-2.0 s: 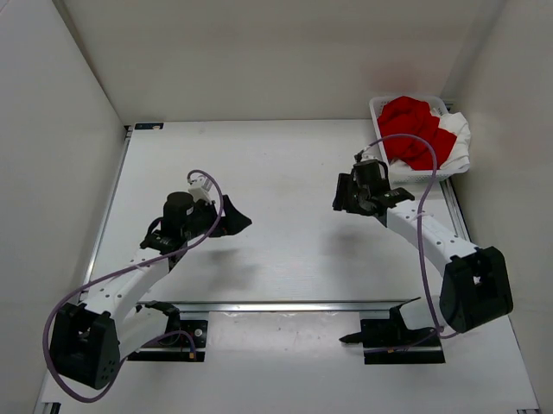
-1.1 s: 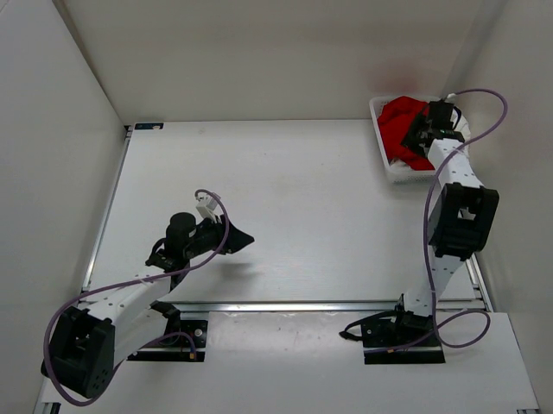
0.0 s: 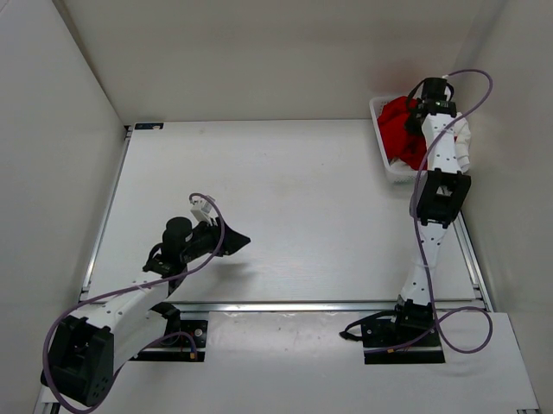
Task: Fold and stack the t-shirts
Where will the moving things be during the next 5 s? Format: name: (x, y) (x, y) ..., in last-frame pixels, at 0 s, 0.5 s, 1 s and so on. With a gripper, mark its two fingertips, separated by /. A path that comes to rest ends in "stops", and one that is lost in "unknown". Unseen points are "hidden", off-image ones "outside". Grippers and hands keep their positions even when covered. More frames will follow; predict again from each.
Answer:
red t-shirt: (414, 133) (421, 92) (320, 205) (288, 208) (279, 208) (277, 207) (291, 193) stops
robot's left gripper: (242, 238)/(249, 238) (240, 222)/(246, 222) (227, 215)/(233, 214) (223, 231)/(235, 229) (221, 248)/(241, 249) (225, 241)/(226, 241) (219, 206)/(226, 203) (219, 241)/(222, 239) (222, 255)/(229, 249) (230, 251)/(232, 248) (228, 245)/(228, 245)
robot's right gripper: (409, 131)/(411, 132) (416, 26)/(419, 26) (343, 83)/(344, 82) (328, 151)/(333, 155) (328, 205)/(331, 206) (320, 223)/(325, 224) (347, 207)/(354, 209) (338, 207)/(347, 210) (330, 220)/(339, 222) (332, 216)/(341, 218) (328, 236)/(338, 238)

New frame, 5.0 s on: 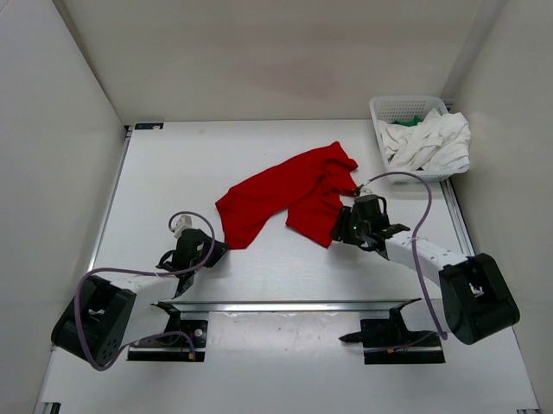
red t-shirt: (290, 193) (290, 193) (292, 192) (255, 185) (218, 208) (205, 219) (215, 219) (258, 204) (278, 196) stops
robot's left gripper: (228, 245)/(228, 245) (233, 241)/(233, 241) (233, 239)/(233, 239) (218, 168)/(218, 168) (201, 162)/(201, 162) (205, 172)/(205, 172) (206, 173)/(206, 173) (204, 176)/(204, 176) (204, 209)/(204, 209) (210, 214)/(210, 214) (211, 215)/(211, 215)
robot's right gripper: (330, 234)/(339, 236) (326, 239)/(332, 240) (337, 236)/(339, 237) (366, 159)/(368, 160) (332, 167)/(334, 166) (265, 235)/(281, 231) (260, 240)/(262, 239) (317, 170)/(319, 170) (310, 173)/(321, 174) (279, 245)/(289, 243) (285, 237)/(288, 237)

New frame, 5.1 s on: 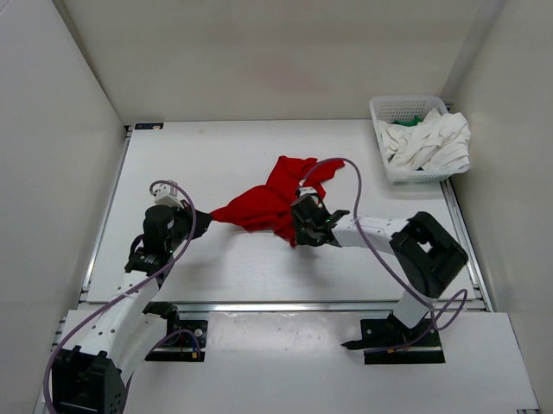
red t-shirt: (280, 197) (286, 199) (287, 200) (287, 200) (286, 199) (290, 192) (306, 188) (281, 170) (280, 131) (283, 163) (276, 190)
robot's left gripper: (211, 215)/(211, 215) (212, 220)/(212, 220) (215, 222)/(215, 222) (215, 221)/(215, 221) (216, 221)/(216, 221) (182, 135)/(182, 135) (157, 111)/(157, 111) (185, 129)/(185, 129) (143, 67)/(143, 67) (180, 198)/(180, 198) (189, 244)/(189, 244)
robot's right gripper: (297, 238)/(299, 238) (331, 246)/(343, 245) (329, 249)/(339, 250) (332, 249)/(337, 250) (338, 251)/(340, 251) (381, 127)/(384, 127) (406, 54)/(410, 54) (351, 92)/(353, 92) (396, 22)/(399, 22) (362, 230)/(364, 231) (353, 256)/(355, 257)

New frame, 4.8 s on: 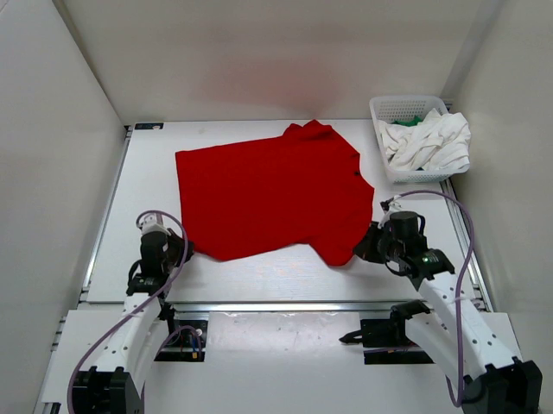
red t-shirt: (276, 191) (276, 188) (276, 183) (276, 179) (275, 179) (274, 179) (274, 179) (274, 179) (279, 187) (283, 195) (284, 195)
robot's left gripper: (191, 242)/(191, 242) (185, 225)/(185, 225) (181, 219)/(181, 219) (179, 205)/(179, 205) (173, 209)/(174, 208) (180, 233)/(183, 228) (188, 234)/(189, 232) (190, 229)/(190, 229) (179, 231)/(179, 231) (173, 241)/(173, 241) (184, 234)/(190, 226)
robot's right gripper: (353, 250)/(355, 250) (364, 228)/(366, 229) (353, 180)/(355, 181) (351, 166)/(353, 167) (344, 160)/(346, 161) (348, 172)/(354, 175) (368, 210)/(375, 214) (365, 206)/(368, 208) (364, 224)/(365, 225) (367, 254)/(369, 256) (347, 239)/(354, 241)

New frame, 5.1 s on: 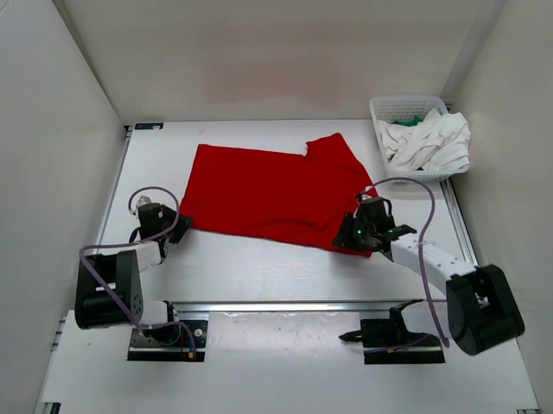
red t-shirt: (284, 195) (284, 197) (280, 212) (278, 216) (278, 216) (278, 216) (278, 216) (278, 216) (277, 217) (276, 219) (279, 231)
robot's left gripper: (187, 226)/(191, 220) (186, 229)/(186, 229) (175, 251)/(178, 247) (231, 236)/(231, 236) (236, 238)/(236, 238) (233, 241)/(233, 241) (239, 239)/(239, 239) (240, 241)/(240, 241) (233, 242)/(233, 242) (236, 257)/(236, 257) (229, 252)/(229, 252)
robot's right gripper: (332, 243)/(338, 245) (329, 242)/(331, 242) (335, 263)/(340, 264) (323, 248)/(327, 248) (316, 247)/(321, 248) (305, 217)/(308, 218) (303, 227)/(306, 227) (306, 223)/(308, 223) (305, 225)/(310, 225) (296, 255)/(298, 255) (302, 254)/(307, 254)

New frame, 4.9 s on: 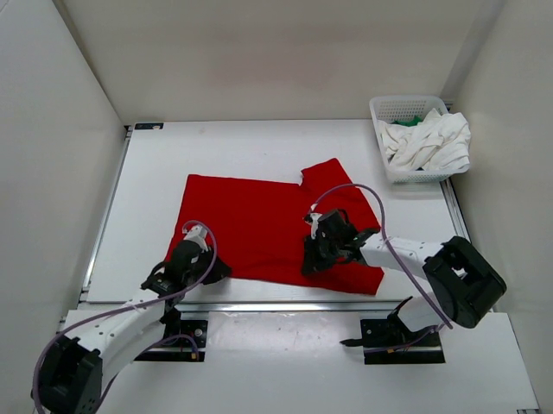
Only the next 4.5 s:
robot's left gripper: (230, 268)/(230, 268) (212, 182)/(215, 180) (188, 164)/(195, 161) (186, 178)/(194, 175) (185, 177)/(192, 175) (188, 177)/(188, 177) (191, 178)/(191, 178) (194, 179)/(194, 179) stops
robot's right gripper: (301, 271)/(304, 270) (321, 194)/(323, 194) (319, 211)/(321, 211) (315, 211)/(317, 211) (314, 211)/(316, 212) (318, 204)/(320, 204) (341, 165)/(349, 168) (335, 160)/(343, 162) (332, 160)/(336, 160) (338, 171)/(340, 171)

